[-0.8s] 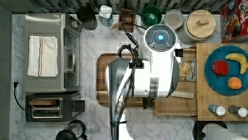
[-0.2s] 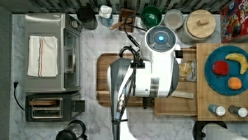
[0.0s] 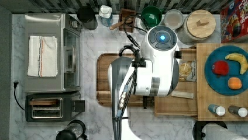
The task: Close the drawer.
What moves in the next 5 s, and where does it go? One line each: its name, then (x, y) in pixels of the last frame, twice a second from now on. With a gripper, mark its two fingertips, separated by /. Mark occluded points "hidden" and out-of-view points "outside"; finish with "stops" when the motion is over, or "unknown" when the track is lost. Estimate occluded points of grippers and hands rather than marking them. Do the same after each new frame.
wooden drawer with black handle: (176, 82) (176, 82) (176, 82) (176, 82) (176, 82) (176, 82) (179, 82) (182, 82) (189, 82) (202, 82) (213, 82)
small bag of potato chips: (181, 71) (181, 71) (181, 71) (181, 71) (181, 71) (181, 71) (184, 71) (187, 71) (193, 71) hidden hidden
slim cream-colored packet: (183, 95) (183, 95) (183, 95) (183, 95) (183, 95) (183, 95) (185, 95) (187, 94) (193, 94) hidden hidden
gripper: (148, 68)/(144, 64) (148, 72)/(135, 62) (138, 69)/(123, 59) (123, 81)/(115, 78) (122, 77)/(119, 77) (137, 77)/(133, 77) (148, 75)/(145, 75) (147, 75)/(144, 75) (154, 77)/(151, 78) (169, 76)/(166, 77) (185, 76)/(182, 76)

